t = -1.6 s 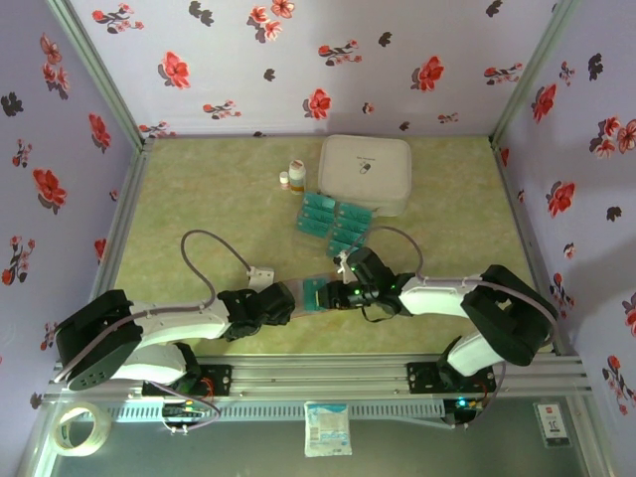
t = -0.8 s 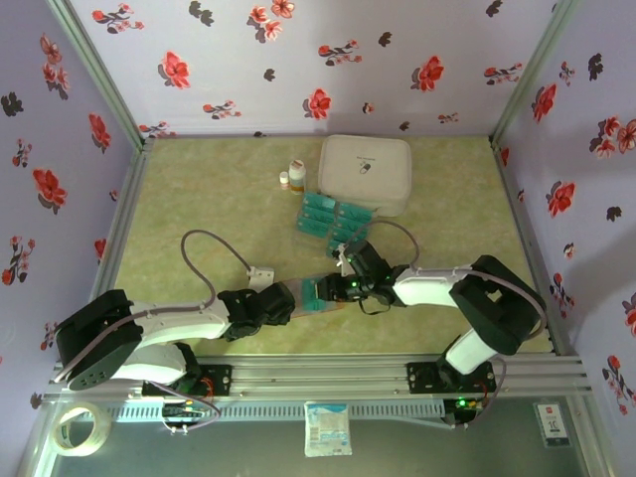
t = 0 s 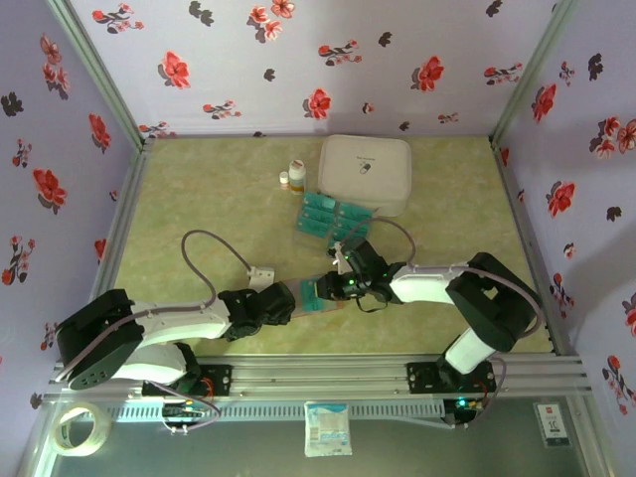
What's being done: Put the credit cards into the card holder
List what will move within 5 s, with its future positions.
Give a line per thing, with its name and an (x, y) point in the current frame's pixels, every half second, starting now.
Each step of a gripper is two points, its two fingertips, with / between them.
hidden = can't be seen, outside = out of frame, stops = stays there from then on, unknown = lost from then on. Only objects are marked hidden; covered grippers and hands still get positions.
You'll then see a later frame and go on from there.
teal credit card: (312, 295) (310, 295) (309, 295) (307, 295) (303, 296) (300, 296) (298, 296) (296, 297) stops
robot's left gripper: (247, 298)/(282, 302) (247, 298)/(283, 301) (247, 298)/(283, 301) (247, 298)/(283, 301) (247, 298)/(283, 301) (247, 298)/(283, 301) (229, 293)/(265, 289) (223, 300)/(260, 297) (229, 300)/(265, 299) (233, 297)/(269, 297) (235, 297)/(270, 297)
robot's right gripper: (318, 291)/(321, 291) (313, 289)/(317, 290) (315, 282)/(319, 282) (318, 288)/(322, 288) (315, 293)/(317, 293) (305, 294)/(307, 294) (302, 285)/(309, 284) (308, 289)/(308, 289) (307, 292)/(307, 292) (307, 296)/(307, 296) (303, 300)/(303, 300)

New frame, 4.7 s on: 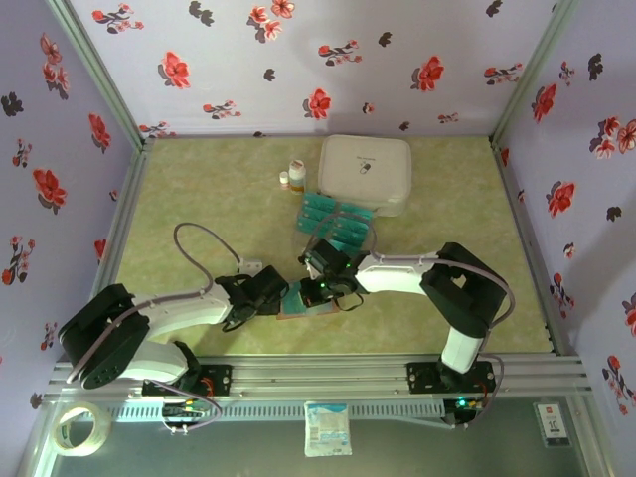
robot's left gripper: (234, 297)/(270, 296) (235, 297)/(270, 297) (220, 294)/(257, 289) (219, 291)/(256, 285) (221, 291)/(257, 287) (222, 290)/(259, 286) (232, 289)/(268, 287) (268, 288)/(303, 292) (274, 289)/(309, 293) (271, 294)/(306, 299) (270, 296)/(305, 299)
robot's right gripper: (305, 299)/(305, 299) (302, 300)/(302, 300) (304, 294)/(306, 294) (316, 289)/(327, 287) (314, 293)/(325, 292) (313, 288)/(325, 287) (323, 292)/(329, 291) (327, 285)/(327, 285) (320, 289)/(320, 289) (317, 288)/(317, 288) (312, 280)/(322, 279)

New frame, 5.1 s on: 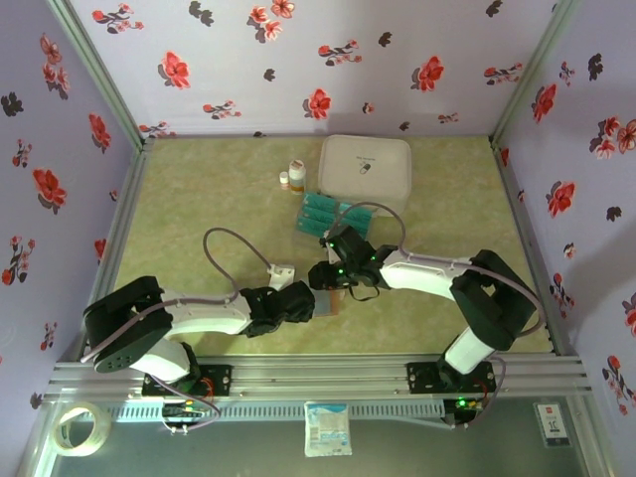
robot's left gripper: (270, 296)/(305, 299) (270, 296)/(304, 299) (270, 296)/(304, 299) (262, 299)/(297, 302) (262, 298)/(296, 301) (262, 298)/(296, 300) (262, 298)/(296, 300) (250, 287)/(285, 286) (224, 282)/(261, 277) stops
robot's right gripper: (313, 281)/(322, 280) (312, 285)/(321, 284) (307, 285)/(314, 285) (307, 284)/(315, 284) (308, 280)/(317, 280) (308, 281)/(318, 281) (301, 278)/(309, 279) (293, 285)/(301, 285) (269, 287)/(278, 287) (265, 289)/(274, 289) (290, 268)/(301, 268)

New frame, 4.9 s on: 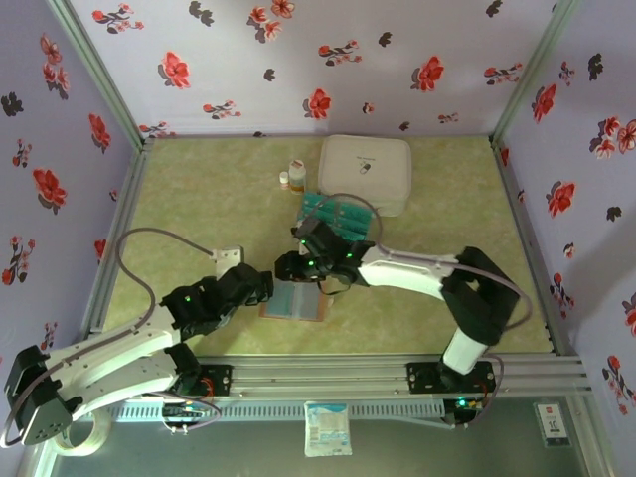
teal credit card: (279, 299) (288, 298) (298, 298) (306, 297) stops
brown card holder with clear sleeves: (293, 300) (303, 299) (312, 299) (320, 298) stops
robot's left gripper: (226, 279)/(263, 275) (234, 281)/(271, 278) (241, 281)/(278, 280) (255, 275)/(291, 276) (261, 273)/(296, 275) (255, 278)/(290, 280) stops
robot's right gripper: (278, 271)/(288, 272) (329, 289)/(344, 288) (339, 292)/(339, 292) (365, 291)/(365, 291) (360, 266)/(375, 266) (348, 250)/(359, 246) (343, 246)/(353, 240) (342, 248)/(351, 243) (344, 247)/(348, 245) stops

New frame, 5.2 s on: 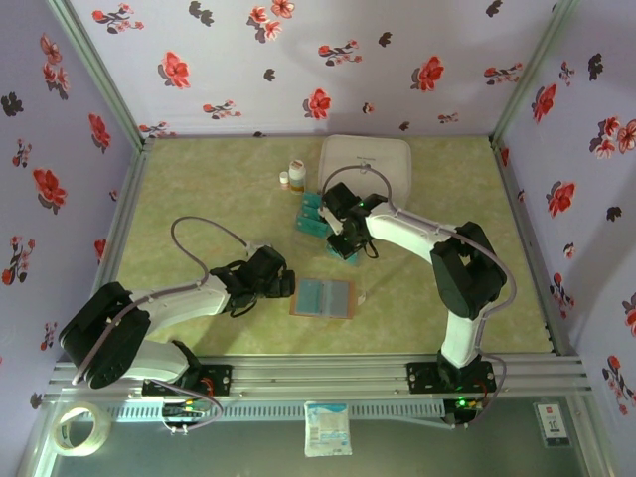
teal credit card: (343, 251) (339, 249) (336, 246) (334, 250) (334, 262) (335, 275) (332, 277) (331, 280) (328, 281) (326, 284) (326, 288)
robot's left gripper: (253, 279)/(287, 278) (253, 280)/(287, 279) (253, 280)/(287, 279) (255, 282)/(289, 285) (264, 282)/(298, 290) (264, 284)/(298, 293) stops
robot's right gripper: (344, 249)/(347, 247) (341, 246)/(341, 246) (339, 242)/(339, 242) (342, 257)/(342, 257) (346, 271)/(346, 271) (341, 276)/(341, 276) (338, 280)/(338, 280) (338, 281)/(338, 281) (336, 282)/(336, 282) (334, 284)/(334, 284) (335, 289)/(335, 289)

